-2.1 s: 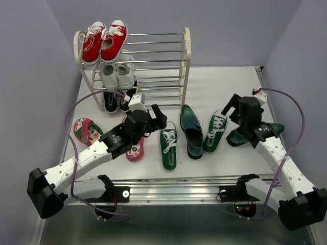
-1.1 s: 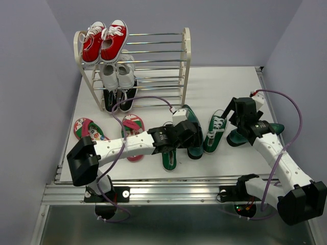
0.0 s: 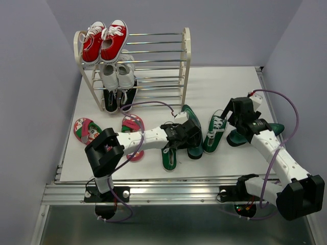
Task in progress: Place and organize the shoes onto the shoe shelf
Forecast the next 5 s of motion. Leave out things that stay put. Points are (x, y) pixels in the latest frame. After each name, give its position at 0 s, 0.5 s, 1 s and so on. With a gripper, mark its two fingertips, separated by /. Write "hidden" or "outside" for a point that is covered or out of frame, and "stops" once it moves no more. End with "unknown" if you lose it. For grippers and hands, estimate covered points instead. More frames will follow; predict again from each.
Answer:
green leather loafer: (192, 132) (194, 131) (188, 124) (177, 121) (160, 129) (153, 120) (154, 115) (151, 107) (149, 95) (148, 92) (147, 90)
robot's left gripper: (187, 145)/(193, 144) (186, 144)/(186, 144) (178, 133)/(178, 133) (158, 141)/(158, 141) (147, 147)/(147, 147) (143, 133)/(143, 133) (144, 128)/(144, 128) (143, 120)/(143, 120) (141, 108)/(141, 108) (141, 105)/(141, 105) (140, 102)/(140, 102)

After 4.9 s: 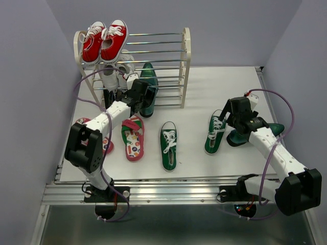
green leather loafer: (254, 134) (254, 134) (254, 134) (254, 134) (254, 134) (254, 134) (254, 134) (254, 134) (252, 133) (250, 131) (221, 116)
robot's left gripper: (141, 102)/(141, 102) (139, 101)/(139, 101) (139, 100)/(139, 100) (138, 100)/(141, 99) (136, 99)/(142, 96) (134, 98)/(148, 92) (135, 109)/(152, 104) (129, 112)/(145, 106) (126, 113)/(143, 107) (123, 114)/(139, 107) (122, 116)/(139, 109)
robot's right gripper: (223, 116)/(240, 124) (223, 116)/(240, 124) (224, 116)/(240, 123) (224, 115)/(241, 123) (224, 115)/(241, 123) (225, 117)/(242, 125) (224, 126)/(241, 133) (231, 128)/(246, 135) (234, 133)/(237, 134) (234, 129)/(234, 129) (214, 122)/(214, 122)

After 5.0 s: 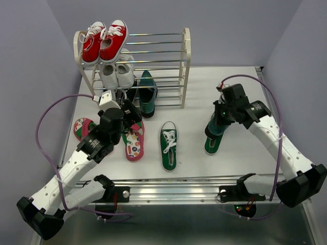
green leather loafer: (221, 116) (189, 137) (175, 128) (174, 115) (173, 103) (171, 97) (168, 91) (169, 89) (169, 90) stops
robot's left gripper: (122, 116)/(139, 109) (122, 116)/(138, 110) (121, 117)/(138, 110) (121, 117)/(138, 110) (121, 117)/(138, 110) (121, 117)/(137, 110) (120, 117)/(137, 110) (120, 117)/(137, 110) (120, 117)/(137, 110) (120, 117)/(137, 111) (121, 122)/(137, 116)
robot's right gripper: (214, 122)/(214, 122) (190, 148)/(191, 148) (180, 143)/(180, 142) (173, 129)/(173, 128) (169, 118)/(169, 118) (170, 112)/(170, 112) (166, 105)/(166, 105) (167, 104)/(167, 104) (163, 104)/(167, 99) (160, 103)/(171, 92) (171, 115)/(185, 106)

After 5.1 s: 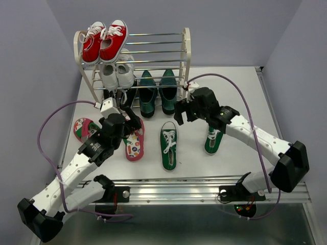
green sneaker with white laces: (169, 146) (169, 146) (169, 146) (169, 146) (169, 146) (169, 146) (169, 146) (168, 146) (166, 142) (159, 117) (163, 72)
robot's left gripper: (122, 124)/(138, 118) (144, 141)/(160, 138) (161, 162)/(179, 163) (163, 162)/(180, 163) (162, 161)/(179, 162) (164, 157)/(175, 158) (165, 157)/(176, 158) (166, 159)/(173, 160) (165, 153)/(165, 153) (161, 132)/(161, 132) (165, 95)/(165, 95)
robot's right gripper: (175, 117)/(190, 109) (196, 130)/(214, 129) (201, 128)/(220, 128) (202, 128)/(221, 128) (203, 129)/(222, 128) (204, 129)/(222, 128) (205, 127)/(224, 126) (207, 126)/(226, 126) stops

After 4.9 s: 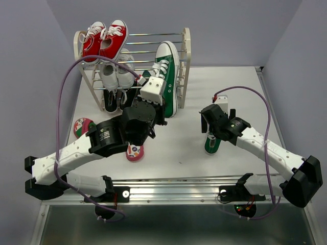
green sneaker with white laces: (166, 79) (151, 42) (142, 35) (138, 37) (137, 40) (137, 40) (137, 41) (137, 42) (138, 41) (141, 42) (140, 44)
robot's left gripper: (165, 102)/(165, 102) (153, 63)/(153, 63) (141, 51)/(141, 51) (137, 54)/(137, 54) (129, 45)/(137, 47) (130, 45)/(140, 47) (136, 46)/(136, 46) (137, 47)/(137, 47) (143, 43)/(143, 43) (147, 48)/(147, 48) (136, 45)/(153, 47)

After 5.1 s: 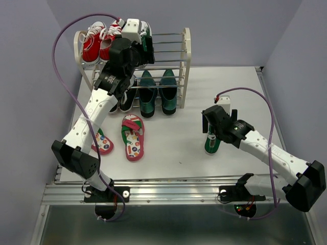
green sneaker with white laces: (216, 132) (216, 132) (216, 132) (215, 132) (210, 127) (180, 117) (167, 83) (167, 50) (169, 38) (165, 44) (164, 45)
robot's left gripper: (134, 46)/(153, 48) (129, 46)/(150, 47) (116, 108)/(133, 104) (118, 125)/(134, 118) (115, 125)/(131, 118) (114, 124)/(130, 117) (114, 124)/(131, 117) (116, 124)/(132, 117) (116, 124)/(132, 117) (112, 124)/(129, 116) (109, 129)/(124, 120)
robot's right gripper: (208, 125)/(228, 124) (211, 132)/(231, 134) (206, 142)/(225, 145) (209, 146)/(217, 148) (211, 140)/(212, 140) (192, 140)/(193, 139) (181, 105)/(182, 105) (174, 73)/(174, 72) (172, 61)/(172, 61) (168, 51)/(175, 51) (158, 52)/(176, 49)

